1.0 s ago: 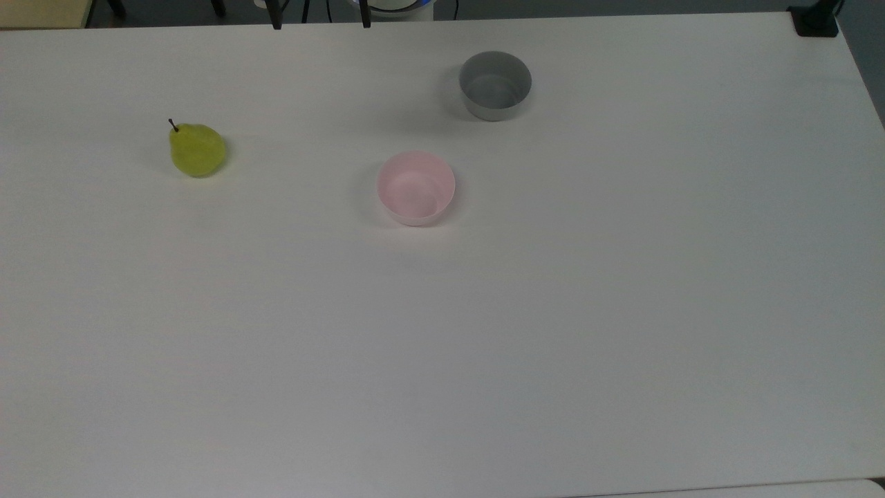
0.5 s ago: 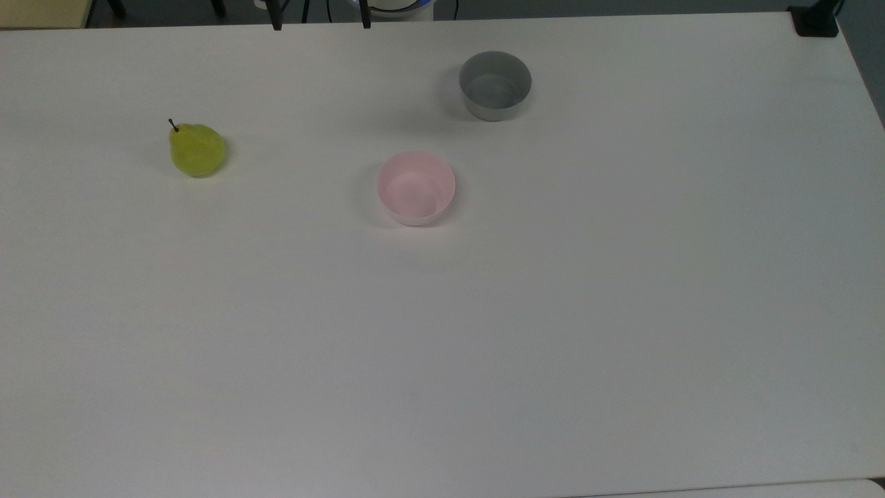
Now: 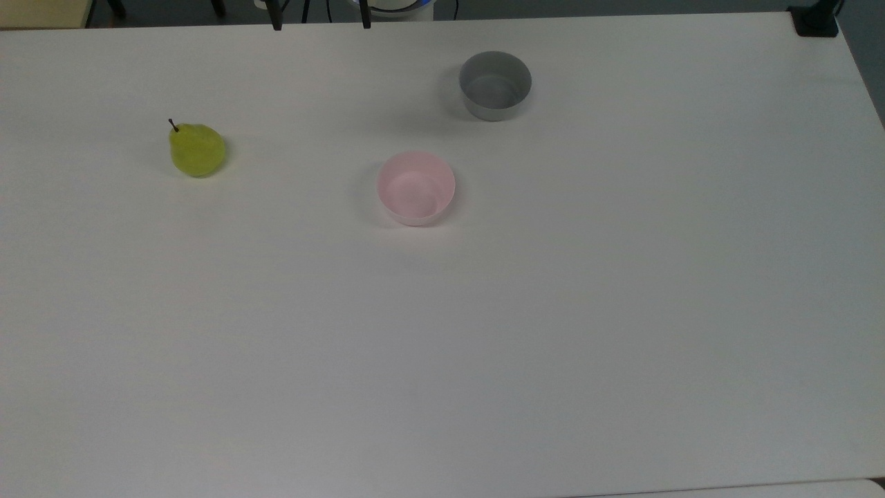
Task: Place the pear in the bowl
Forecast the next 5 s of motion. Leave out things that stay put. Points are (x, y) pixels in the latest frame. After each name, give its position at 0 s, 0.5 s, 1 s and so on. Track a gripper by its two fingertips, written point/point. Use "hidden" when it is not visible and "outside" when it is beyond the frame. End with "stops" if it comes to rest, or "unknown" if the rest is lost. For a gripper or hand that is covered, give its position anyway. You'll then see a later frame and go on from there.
green pear: (198, 149) (198, 149) (198, 149) (198, 149) (198, 149) (198, 149) (198, 149) (198, 149) (194, 152) (190, 147) (189, 120)
black two-finger gripper: (277, 29)/(366, 28) (277, 30)/(366, 26) (262, 25)/(352, 14) (191, 16)/(279, 4) (155, 42)/(235, 30) (136, 85)/(210, 78) (140, 115)/(209, 111) (148, 136)/(214, 134) (159, 148)/(215, 148) (161, 146)/(214, 146) (158, 121)/(217, 119)

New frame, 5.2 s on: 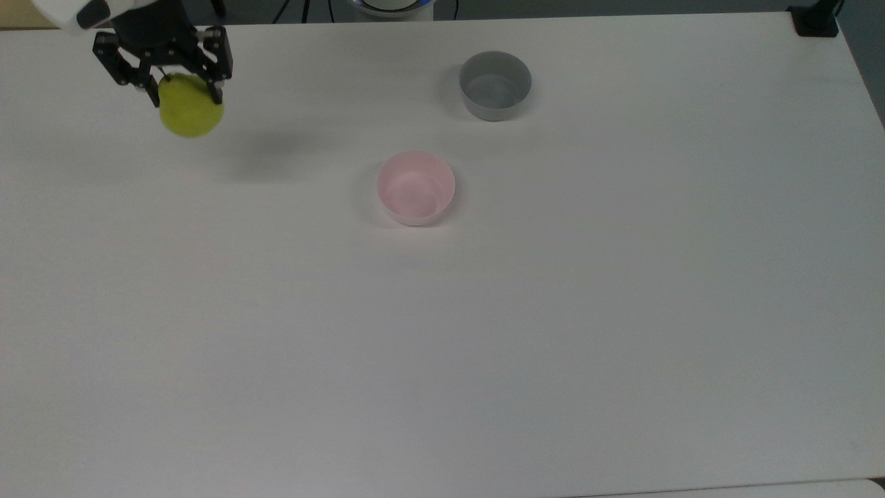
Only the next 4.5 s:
green pear: (189, 105) (239, 75) (322, 88) (383, 126) (406, 162) (419, 186) stops
black two-finger gripper: (156, 107)/(219, 104) (204, 76)/(269, 72) (288, 91)/(352, 84) (353, 130)/(412, 122) (378, 165)/(432, 157) (393, 188)/(444, 181) (391, 190)/(447, 183) (368, 174)/(436, 168) (306, 106)/(387, 107) (257, 34)/(345, 39)

